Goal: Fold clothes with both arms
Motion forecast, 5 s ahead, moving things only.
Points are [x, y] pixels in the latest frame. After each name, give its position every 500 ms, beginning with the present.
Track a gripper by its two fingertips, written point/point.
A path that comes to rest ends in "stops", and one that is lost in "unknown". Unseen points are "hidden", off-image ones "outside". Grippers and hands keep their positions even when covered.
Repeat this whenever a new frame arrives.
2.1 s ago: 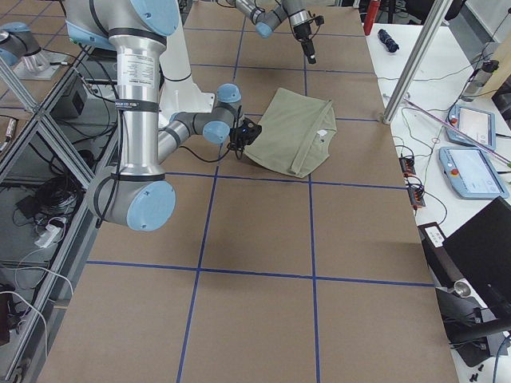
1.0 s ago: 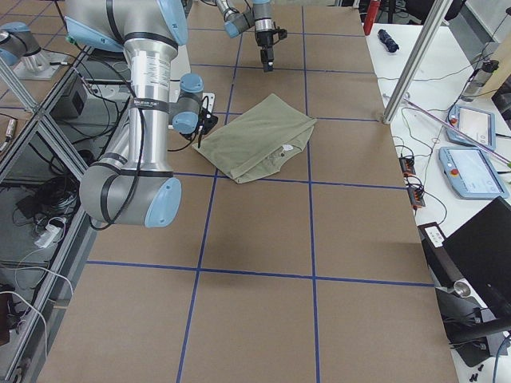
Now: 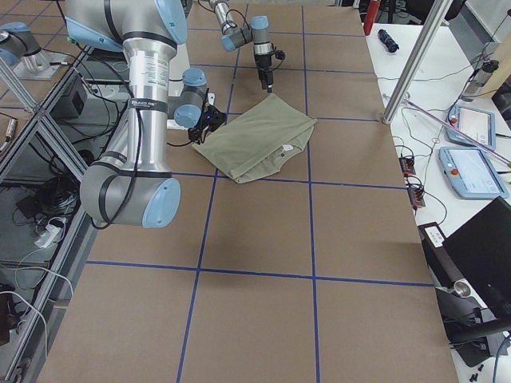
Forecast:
olive green shirt: [259, 139] [259, 139] [259, 139] [262, 136] [276, 124] [286, 116] [291, 115] [295, 114] stops
robot's left gripper: [266, 92]/[270, 95] [269, 95]/[274, 98] [271, 96]/[274, 99] [275, 97]/[275, 97] [301, 86]/[301, 86] [333, 87]/[334, 87] [342, 86]/[342, 86] [330, 77]/[332, 78] [317, 66]/[319, 67] [314, 64]/[315, 65] [313, 64]/[314, 65]
robot's right gripper: [213, 131]/[200, 144] [222, 130]/[209, 143] [226, 131]/[213, 144] [227, 129]/[214, 142] [229, 126]/[216, 139] [237, 118]/[225, 131] [242, 114]/[230, 129] [246, 112]/[236, 126] [242, 110]/[238, 123] [242, 114]/[244, 125] [246, 116]/[250, 127]

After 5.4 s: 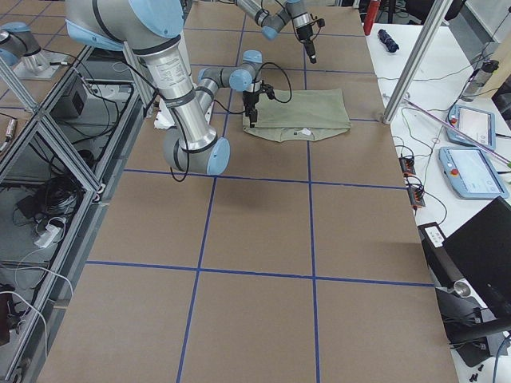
robot's right gripper: [247, 118]/[251, 128] [247, 122]/[251, 132] [244, 133]/[249, 142] [241, 132]/[247, 141] [253, 118]/[258, 128] [259, 118]/[264, 128] [258, 120]/[262, 130] [257, 123]/[259, 129] [259, 127]/[259, 127] [252, 136]/[252, 136] [253, 127]/[254, 135]

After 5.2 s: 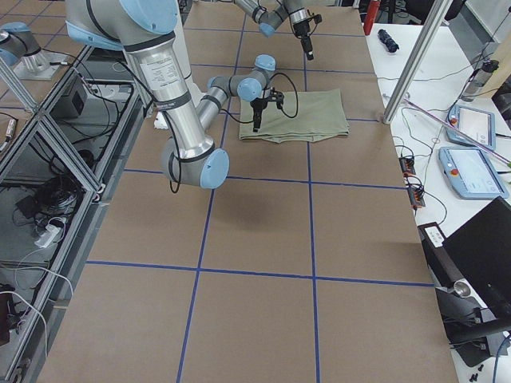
robot's left gripper: [309, 61]/[311, 61] [310, 61]/[311, 61] [310, 61]/[311, 61] [310, 60]/[311, 61] [309, 60]/[311, 61] [309, 60]/[311, 61] [310, 60]/[311, 60] [309, 60]/[311, 60] [309, 59]/[311, 59] [289, 63]/[293, 61] [259, 77]/[264, 76]
robot's right gripper: [255, 120]/[254, 131] [257, 119]/[249, 131] [252, 123]/[242, 135] [251, 125]/[241, 136] [252, 125]/[243, 135] [252, 127]/[243, 137] [251, 130]/[245, 137] [247, 131]/[247, 132] [249, 125]/[248, 126] [247, 123]/[246, 124] [243, 122]/[242, 123]

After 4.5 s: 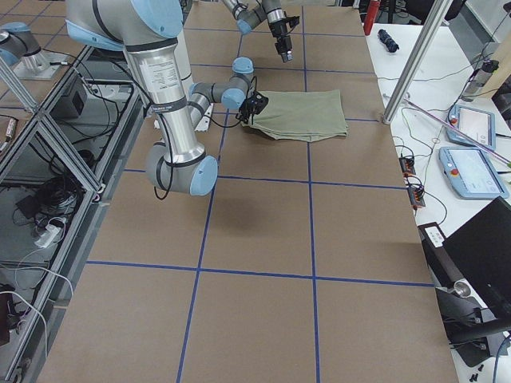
robot's left gripper: [286, 64]/[290, 62] [258, 79]/[263, 78] [246, 87]/[250, 88] [236, 92]/[240, 94] [236, 94]/[239, 95] [238, 95]/[238, 95] [237, 91]/[237, 91] [233, 80]/[233, 80] [237, 66]/[237, 66] [266, 68]/[267, 68] [289, 71]/[289, 71]
robot's right gripper: [247, 123]/[246, 124] [243, 122]/[242, 123] [242, 122]/[241, 123] [242, 122]/[241, 123] [242, 122]/[241, 122] [242, 121]/[241, 122] [241, 121]/[240, 122] [232, 115]/[232, 115] [242, 106]/[241, 107] [266, 104]/[265, 105] [288, 107]/[287, 108]

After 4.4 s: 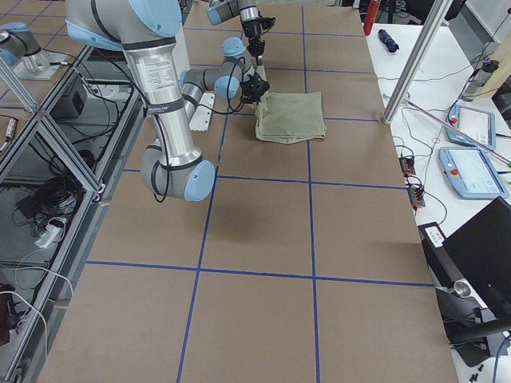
olive green shirt: [287, 114] [291, 115] [294, 115] [297, 116] stops
robot's left gripper: [260, 67]/[260, 67] [285, 70]/[285, 70] [300, 75]/[301, 75] [317, 83]/[318, 83] [325, 79]/[331, 80] [322, 66]/[326, 68] [315, 56]/[317, 57] [316, 49]/[317, 51] stops
robot's right gripper: [260, 104]/[259, 105] [284, 107]/[283, 108] [301, 110]/[300, 111] [312, 119]/[311, 121] [331, 130]/[326, 142] [342, 137]/[336, 154] [334, 132]/[329, 148] [309, 121]/[308, 126] [302, 118]/[302, 118] [305, 122]/[305, 122] [324, 131]/[324, 131]

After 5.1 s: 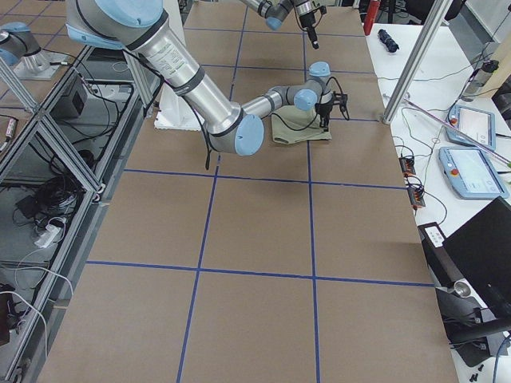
robot's left gripper: [315, 49]/[316, 50] [314, 46]/[315, 49] [316, 32]/[312, 37] [314, 9]/[310, 15] outside outside outside outside outside/[292, 0] outside/[287, 0] outside
robot's right gripper: [328, 132]/[328, 132] [343, 139]/[343, 139] [352, 174]/[352, 174] [356, 209]/[356, 209] [329, 237]/[329, 237] [314, 233]/[316, 245] [310, 227]/[313, 254] [299, 233]/[301, 261] [298, 234]/[299, 261] stops

